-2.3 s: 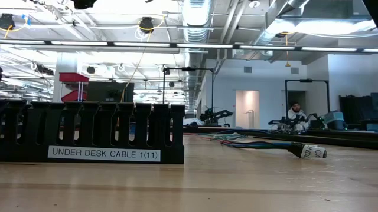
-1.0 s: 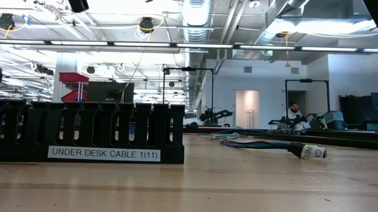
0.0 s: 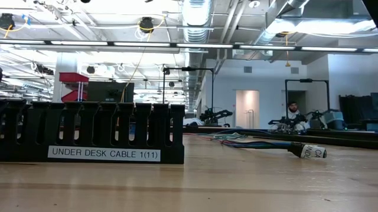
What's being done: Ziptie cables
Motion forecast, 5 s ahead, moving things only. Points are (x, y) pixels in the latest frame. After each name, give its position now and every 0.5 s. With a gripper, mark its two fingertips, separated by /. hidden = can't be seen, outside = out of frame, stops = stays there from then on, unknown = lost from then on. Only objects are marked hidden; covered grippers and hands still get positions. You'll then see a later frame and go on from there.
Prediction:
black zip tie: hidden hidden hidden hidden hidden hidden hidden (110, 21) (103, 60) (113, 65) (122, 69)
left gripper: outside outside outside outside outside outside outside (118, 7)/(116, 10) (116, 43)/(115, 46) (124, 44)/(122, 47) (132, 45)/(130, 48)
right gripper: outside outside outside outside outside outside (111, 4)/(117, 11) (114, 15)/(125, 36) (161, 66)/(170, 83) (228, 88)/(238, 100) (295, 111)/(306, 116)

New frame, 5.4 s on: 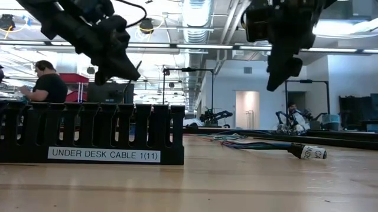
black zip tie: (128, 87) (123, 101) hidden hidden hidden hidden hidden hidden hidden hidden (141, 89)
left gripper: (140, 76)/(136, 79) (141, 79)/(135, 87) (142, 61)/(138, 68) (142, 49)/(139, 57) (152, 16)/(153, 28) (148, 26)/(147, 39) (129, 88)/(121, 94) (128, 118)/(108, 119) (132, 132)/(115, 133) (130, 129)/(123, 130) (145, 96)/(141, 97)
right gripper: (268, 71)/(270, 91) (265, 102)/(272, 120) (269, 124)/(287, 130) (278, 115)/(291, 115) (272, 110)/(286, 112) (229, 82)/(242, 94) (226, 87)/(240, 99) (224, 85)/(238, 96) (221, 77)/(235, 91) (224, 71)/(238, 88) (234, 85)/(255, 103)

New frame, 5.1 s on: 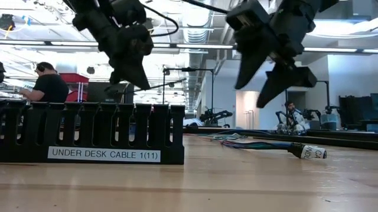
black zip tie: (141, 89) (139, 87) (142, 84) (136, 41) (129, 5) (133, 5) (144, 8) (134, 21) (127, 30) (127, 33) (133, 26)
multicolored cable bundle with white label: (266, 145) (266, 145) (234, 143) (195, 112) (184, 74) (180, 65) (179, 64) (180, 67) (180, 71) (179, 76) (178, 75)
left gripper: (149, 88)/(145, 90) (146, 85)/(144, 87) (149, 82)/(146, 84) (151, 36)/(149, 38) (136, 0)/(134, 0) outside (146, 0)/(144, 0) (133, 16)/(132, 18) (125, 28)/(124, 31) (125, 31)/(124, 34) (130, 26)/(129, 28)
right gripper: (237, 89)/(259, 107) (263, 149)/(287, 151) (234, 147)/(242, 147) (174, 80)/(178, 81) (151, 29)/(154, 31) (157, 9)/(159, 12) (158, 7)/(159, 11) (156, 13)/(158, 16) (150, 19)/(152, 23) (141, 23)/(143, 27) (139, 23)/(141, 27)

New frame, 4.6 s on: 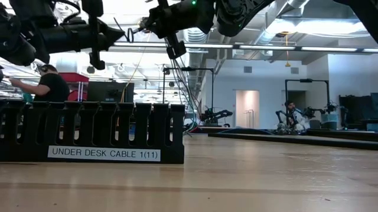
black zip tie: (127, 33) (135, 24) (133, 20) (135, 28) (136, 56) (131, 92) hidden hidden hidden (147, 74) (126, 27)
multicolored cable bundle with white label: (179, 77) (178, 74) (169, 79) (150, 87) (140, 103) (149, 122) (152, 131) stops
left gripper: (125, 32)/(124, 34) (131, 24)/(130, 26) (134, 18)/(133, 20) (137, 24)/(136, 26) (138, 52)/(136, 54) (123, 98)/(121, 100) (99, 118)/(96, 121) (106, 118)/(103, 120) (113, 117)/(110, 120) (147, 73)/(145, 75) (130, 25)/(129, 28)
right gripper: (139, 24)/(141, 28) (139, 23)/(141, 26) (134, 22)/(138, 32) (127, 25)/(135, 41) (123, 55)/(136, 66) (128, 87)/(144, 96) (137, 83)/(146, 90) (139, 75)/(146, 84) (141, 66)/(147, 78) (164, 50)/(166, 61) (157, 51)/(164, 61)

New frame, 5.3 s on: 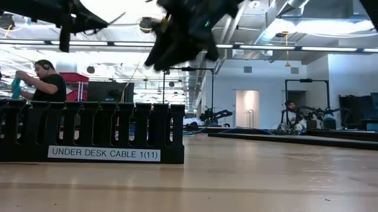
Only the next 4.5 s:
black zip tie: (102, 26) (97, 24) (94, 12) hidden (81, 11) (92, 28) (88, 19) (84, 20) (82, 22) (76, 24)
left gripper: (109, 24)/(108, 26) (105, 21)/(104, 24) (100, 5)/(98, 7) (92, 0)/(91, 0) (96, 5)/(95, 7) (101, 24)/(99, 26) (96, 16)/(94, 18) (93, 15)/(91, 17) stops
right gripper: (145, 65)/(156, 71) (112, 100)/(118, 103) (106, 119)/(117, 122) (108, 131)/(118, 134) (133, 112)/(139, 114) (149, 85)/(158, 88) (112, 108)/(141, 115) (99, 131)/(123, 136) (104, 131)/(111, 132) (99, 104)/(103, 106)

